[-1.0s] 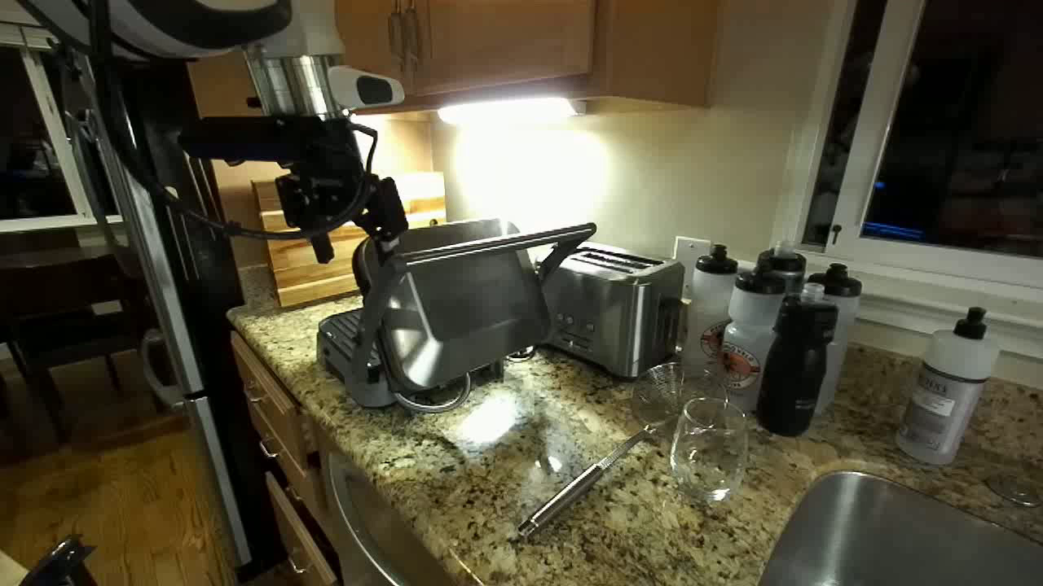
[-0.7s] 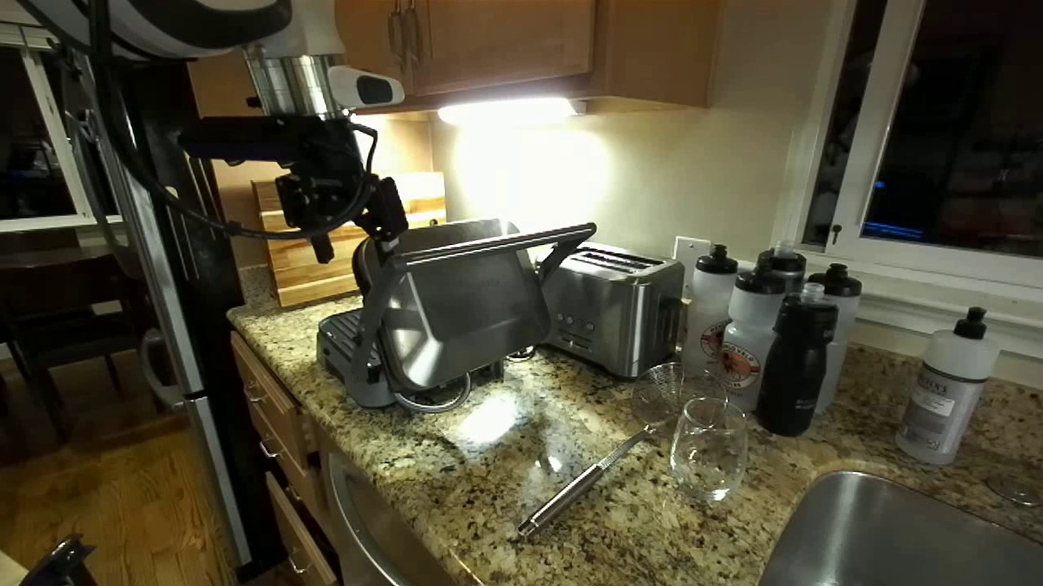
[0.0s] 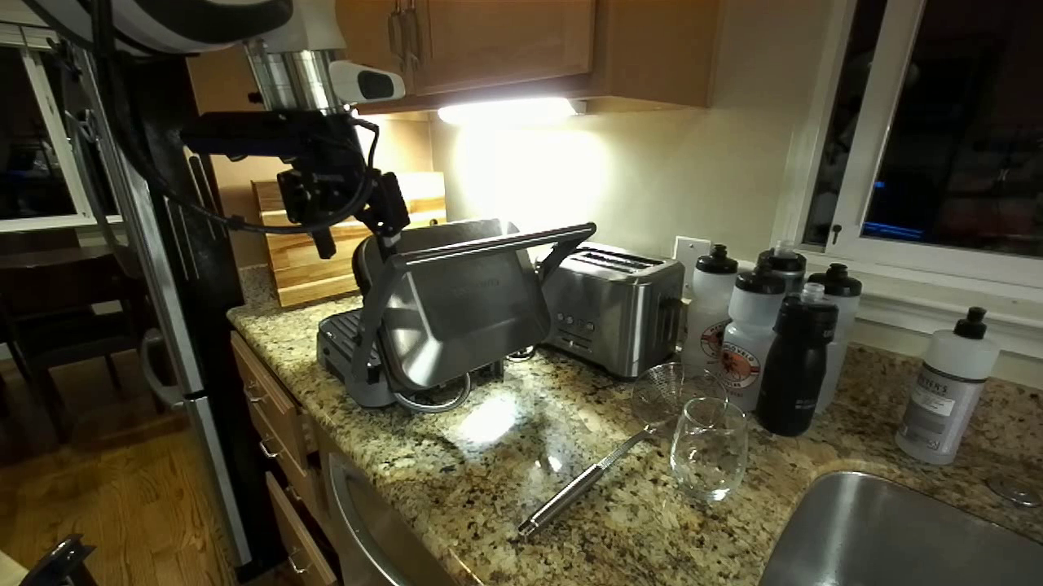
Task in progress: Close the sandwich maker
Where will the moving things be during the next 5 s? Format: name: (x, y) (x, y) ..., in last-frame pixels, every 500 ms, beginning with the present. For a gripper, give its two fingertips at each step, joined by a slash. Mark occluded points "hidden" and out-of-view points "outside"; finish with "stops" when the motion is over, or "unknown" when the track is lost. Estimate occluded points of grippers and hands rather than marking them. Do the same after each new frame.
gripper: (388, 265)/(330, 257) (406, 231)/(349, 226) (447, 209)/(392, 203) (483, 220)/(432, 211) (507, 232)/(456, 223) (514, 235)/(463, 226) (526, 252)/(478, 237) (519, 265)/(489, 254) (515, 264)/(501, 259) (507, 251)/(493, 247) (482, 220)/(468, 217)

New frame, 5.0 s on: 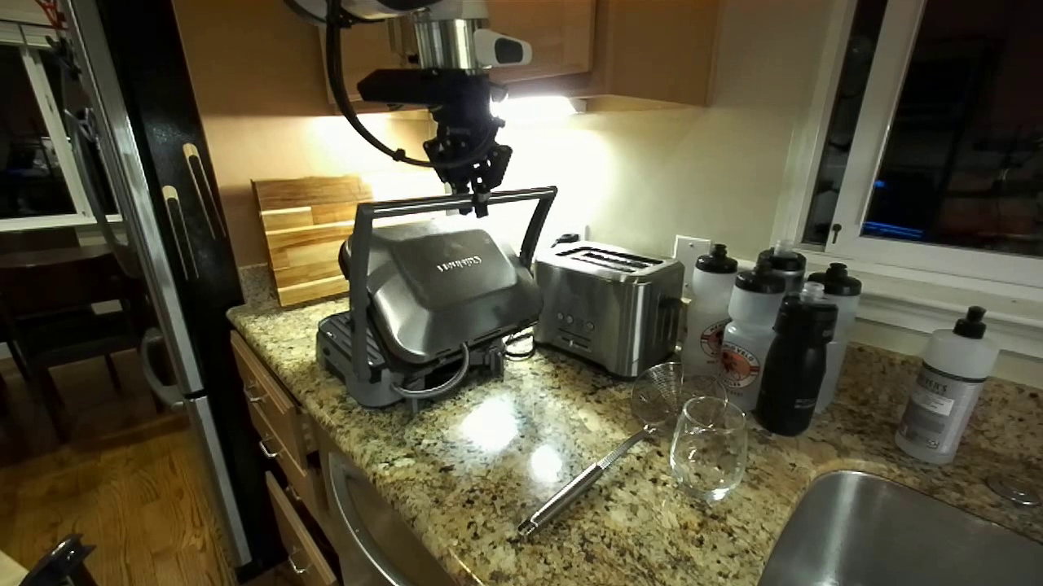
silver sandwich maker: (432, 306) (425, 305) (419, 308) (414, 315) (411, 323) (411, 324) (412, 319) (411, 321) stops
gripper: (482, 220)/(468, 217) (445, 202)/(434, 199) (419, 206)/(409, 203) (399, 226)/(389, 223) (392, 266)/(382, 264) (388, 273)/(386, 272) (414, 251)/(395, 251) (425, 240)/(387, 239) (418, 237)/(375, 235) (436, 225)/(392, 225) (464, 210)/(417, 210)

